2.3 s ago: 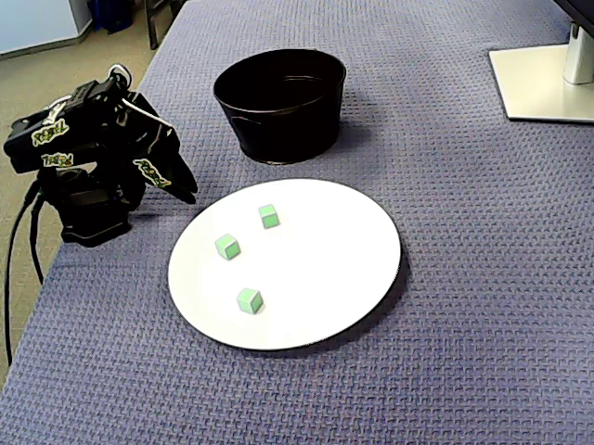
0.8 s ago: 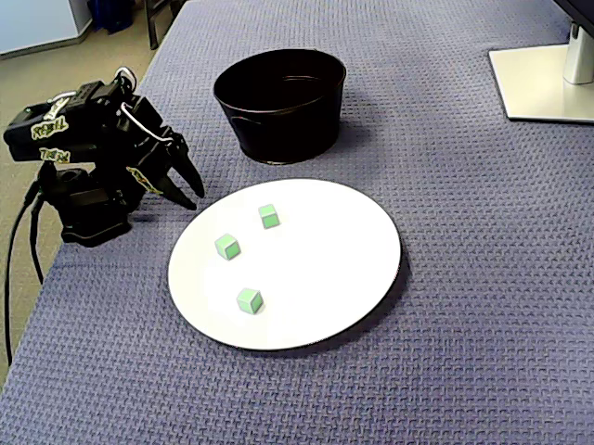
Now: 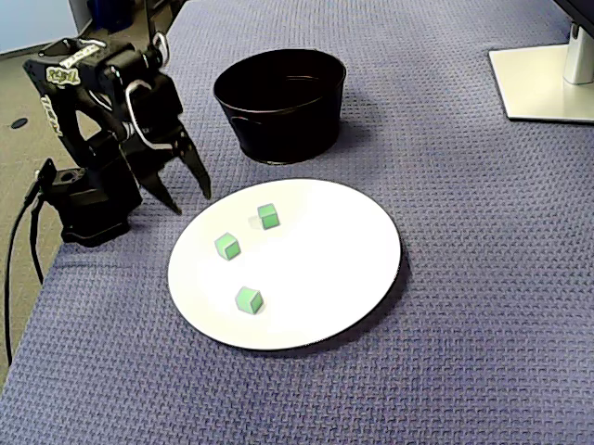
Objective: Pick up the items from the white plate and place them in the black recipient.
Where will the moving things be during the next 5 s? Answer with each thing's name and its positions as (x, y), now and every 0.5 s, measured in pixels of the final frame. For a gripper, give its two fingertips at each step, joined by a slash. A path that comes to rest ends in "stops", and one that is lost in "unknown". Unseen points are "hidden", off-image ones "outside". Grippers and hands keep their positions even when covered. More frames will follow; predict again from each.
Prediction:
small green cube: (227, 247) (225, 247) (222, 247) (242, 174) (277, 78) (280, 96) hidden hidden hidden hidden hidden
small green cube: (268, 216) (268, 216) (268, 216) (268, 216) (268, 216) (268, 216) (268, 216) (268, 216) (266, 217) (263, 200) (270, 80)
gripper: (180, 222)/(192, 217) (206, 254)/(218, 248) (216, 264)/(226, 259) (226, 200)/(229, 199) (286, 79)/(288, 77) (274, 89)/(295, 71) (255, 170)/(295, 163) (237, 222)/(272, 223) (249, 226)/(269, 225) (253, 226)/(256, 225) (268, 70)/(270, 67)

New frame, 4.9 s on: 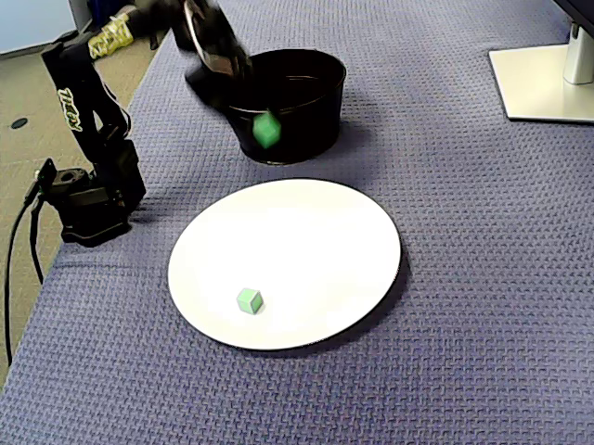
small green cube: (266, 130) (280, 58) hidden hidden hidden hidden hidden hidden hidden hidden hidden
small green cube: (250, 300) (250, 300) (250, 300) (250, 300) (250, 300) (250, 300) (250, 300) (242, 299) (239, 234) (271, 43) (279, 52)
gripper: (261, 122)/(264, 120) (282, 61)/(284, 59) (274, 71)/(298, 48) (232, 141)/(274, 121) (234, 242)/(267, 257) (229, 277)/(261, 296) (226, 295)/(247, 306) (228, 298)/(231, 300) (227, 257)/(229, 257) (281, 25)/(283, 22) (279, 60)/(280, 57)

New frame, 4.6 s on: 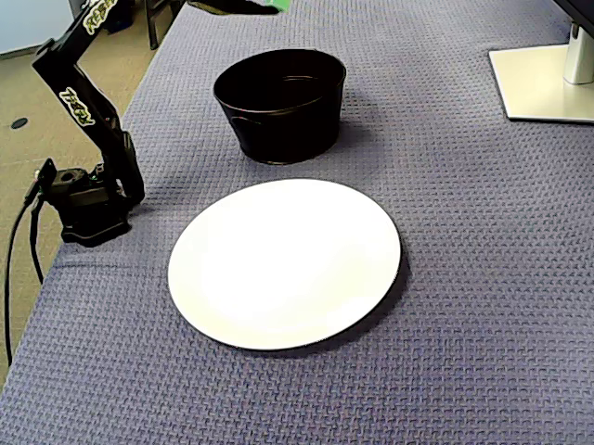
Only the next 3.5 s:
small green cube: (279, 1) (279, 65) (286, 88) (291, 106) stops
gripper: (278, 10)/(279, 7) (284, 73)/(285, 71) (286, 89)/(297, 65) (282, 73)/(296, 40) (261, 146)/(266, 132) (248, 162)/(248, 162) (185, 209)/(185, 209) (185, 211)/(185, 209)

